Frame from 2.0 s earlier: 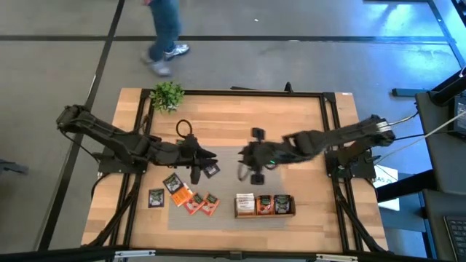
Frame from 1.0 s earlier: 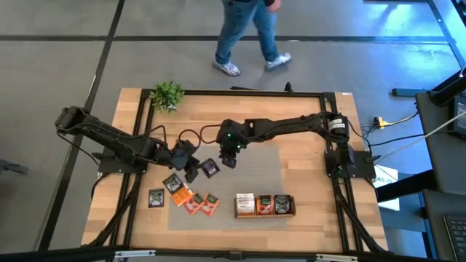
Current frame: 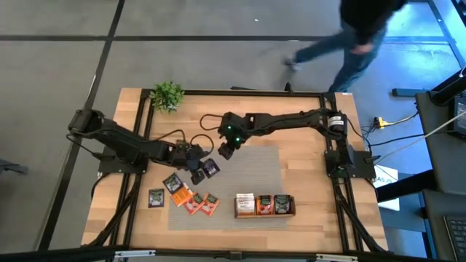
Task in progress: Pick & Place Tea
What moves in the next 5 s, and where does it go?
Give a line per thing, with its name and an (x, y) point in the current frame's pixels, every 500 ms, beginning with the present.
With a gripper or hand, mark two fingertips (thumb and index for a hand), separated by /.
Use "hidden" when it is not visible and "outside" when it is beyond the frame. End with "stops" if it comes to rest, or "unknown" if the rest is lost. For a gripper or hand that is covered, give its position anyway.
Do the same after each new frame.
dark purple tea bag: (210, 168) (210, 168) (211, 168) (211, 168) (211, 168) (211, 168) (210, 165) (213, 158) (221, 152) (222, 156) (221, 157)
passer-by's hand: (358, 50)/(352, 52) (430, 66)/(424, 68) outside outside outside outside outside outside outside outside outside
robot's left gripper: (205, 165)/(205, 165) (204, 169)/(204, 169) (205, 170)/(205, 170) (205, 170)/(205, 170) (205, 169)/(205, 169) (206, 169)/(206, 169) (205, 170)/(205, 170) (203, 155)/(203, 156) (211, 142)/(211, 144) (210, 135)/(210, 142) (208, 138)/(209, 147)
robot's right gripper: (220, 154)/(222, 151) (216, 162)/(219, 160) (215, 164)/(218, 162) (216, 166)/(218, 164) (214, 169)/(217, 167) (215, 168)/(216, 167) (215, 167)/(216, 167) (221, 156)/(221, 156) (233, 152)/(233, 152) (230, 155)/(230, 155) (228, 153)/(228, 154)

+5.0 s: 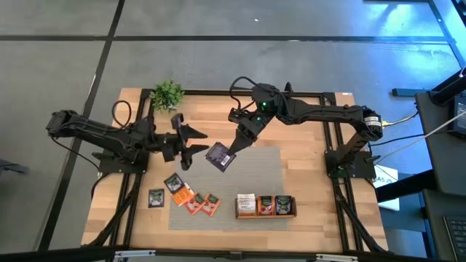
dark purple tea bag: (221, 157) (220, 156) (220, 156) (220, 154) (226, 148) (242, 144) (254, 149) (260, 161) (264, 166) (264, 167) (272, 163)
robot's left gripper: (208, 138)/(209, 147) (212, 144)/(214, 150) (211, 153)/(212, 155) (211, 154)/(211, 154) (215, 147)/(215, 147) (237, 142)/(237, 142) (253, 145)/(253, 145) (257, 161)/(257, 161) (260, 165)/(260, 165) (261, 164)/(261, 164) (253, 150)/(253, 153)
robot's right gripper: (228, 153)/(228, 154) (228, 153)/(228, 153) (227, 153)/(227, 153) (226, 150)/(226, 151) (233, 124)/(232, 120) (256, 125)/(258, 116) (274, 141)/(276, 130) (270, 159)/(271, 148) (264, 170)/(264, 163) (264, 166)/(264, 166) (272, 162)/(272, 162)

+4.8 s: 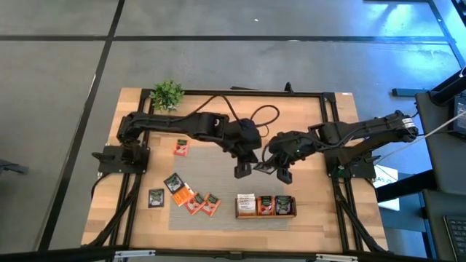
dark purple tea bag: (265, 167) (283, 156) (292, 151) (289, 151) (287, 150) (284, 156) (280, 162) (279, 164) (278, 165) (281, 167) (289, 172)
robot's left gripper: (257, 161)/(257, 162) (267, 150)/(267, 154) (280, 153)/(280, 157) (281, 145)/(281, 149) (281, 147)/(281, 147) (280, 155)/(280, 155) (276, 159)/(276, 159) (275, 165)/(275, 165) (275, 163)/(275, 163) (273, 163)/(273, 165) (270, 160)/(270, 167)
robot's right gripper: (265, 166)/(265, 166) (287, 152)/(287, 152) (297, 149)/(297, 149) (295, 149)/(295, 149) (292, 147)/(292, 146) (296, 156)/(294, 146) (297, 168)/(294, 152) (279, 166)/(278, 156) (278, 165)/(278, 163) (279, 163)/(279, 163) (290, 169)/(290, 169)

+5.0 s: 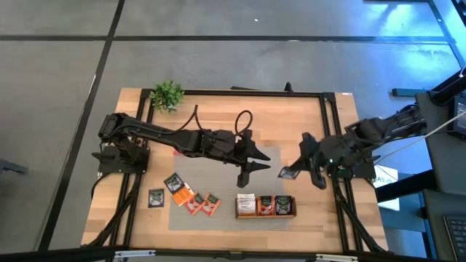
dark purple tea bag: (289, 172) (287, 185) (285, 197) (283, 203) stops
robot's left gripper: (270, 160)/(270, 167) (270, 160)/(270, 166) (270, 159)/(270, 166) (268, 159)/(268, 165) (267, 160)/(267, 166) (266, 160)/(266, 166) (239, 145)/(240, 151) (203, 160)/(206, 164) (204, 196)/(205, 199) (206, 206)/(208, 210) (205, 210)/(206, 214)
robot's right gripper: (290, 169)/(290, 169) (291, 183)/(291, 182) (287, 192)/(287, 192) (284, 199)/(284, 199) (282, 204)/(282, 203) (283, 199)/(282, 194) (273, 176)/(272, 170) (257, 177)/(256, 171) (238, 176)/(237, 171) (221, 186)/(221, 183) (218, 192)/(218, 189)

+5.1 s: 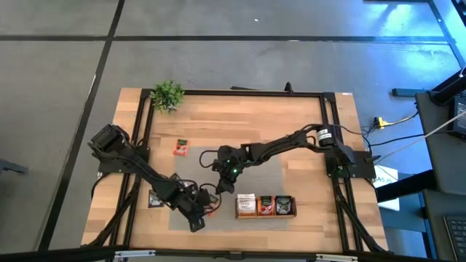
red-orange tea bag: (210, 206) (214, 203) (214, 202) (215, 201) (215, 201) (215, 201) (215, 201) (214, 201) (212, 194) (236, 191) (259, 189)
red-orange tea bag: (181, 147) (186, 145) (186, 145) (189, 143) (189, 143) (189, 143) (189, 143) (189, 143) (191, 140) stops
black tea bag: (174, 183) (178, 180) (179, 179) (179, 178) (179, 178) (179, 178) (179, 178) (179, 178) (180, 174) stops
robot's left gripper: (204, 210)/(205, 214) (207, 206)/(208, 210) (207, 205)/(209, 209) (207, 204)/(209, 208) (207, 205)/(208, 209) (207, 204)/(209, 208) (208, 204)/(209, 207) (208, 203)/(210, 207) (208, 201)/(210, 205) (217, 190)/(219, 193) (224, 176)/(226, 179)
robot's right gripper: (216, 194)/(217, 191) (218, 199)/(219, 196) (218, 199)/(220, 196) (218, 198)/(220, 195) (214, 193)/(216, 189) (218, 196)/(220, 192) (218, 199)/(220, 195) (220, 199)/(220, 198) (218, 191)/(218, 191) (248, 169)/(248, 169) (274, 189)/(274, 189)

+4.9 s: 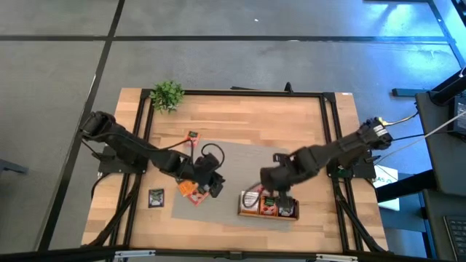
red-orange tea bag: (259, 189) hidden hidden hidden hidden hidden (267, 205) stops
robot's left gripper: (223, 178)/(225, 181) (224, 176)/(226, 180) (224, 177)/(225, 180) (224, 176)/(225, 179) (224, 176)/(225, 179) (224, 177)/(225, 181) (226, 175)/(228, 178) (206, 155)/(206, 155) (192, 137)/(192, 137) stops
robot's right gripper: (273, 185)/(273, 185) (275, 199)/(275, 199) (275, 204)/(275, 204) (271, 208)/(271, 208) (271, 211)/(271, 209) (273, 212)/(273, 205) (263, 204)/(263, 198) (250, 174)/(249, 169) (239, 158)/(238, 154) (236, 149)/(235, 144) (236, 144)/(235, 140)

